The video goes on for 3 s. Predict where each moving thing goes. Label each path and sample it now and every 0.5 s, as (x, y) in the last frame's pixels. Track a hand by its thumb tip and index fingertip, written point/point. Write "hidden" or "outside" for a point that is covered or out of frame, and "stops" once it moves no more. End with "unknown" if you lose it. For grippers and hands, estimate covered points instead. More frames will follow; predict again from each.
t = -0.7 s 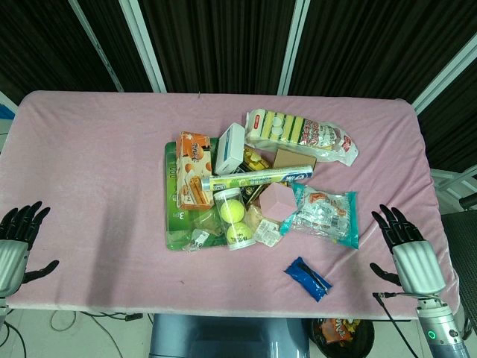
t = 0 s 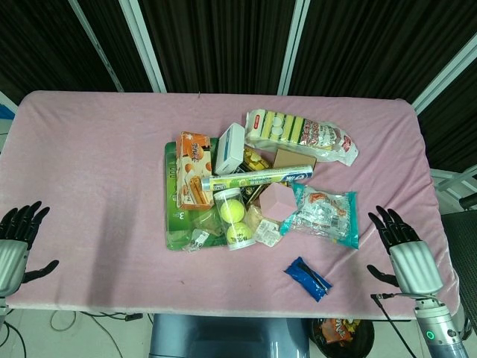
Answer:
blue snack packet: (308, 279) (308, 279) (308, 279) (308, 279) (310, 282) (315, 283) (318, 279)
right robot hand: (367, 266)/(369, 213) (350, 277)/(348, 223) (315, 305)/(306, 250) (300, 312)/(288, 259) (298, 297)/(290, 262) (299, 285)/(297, 275) (302, 280)/(300, 271)

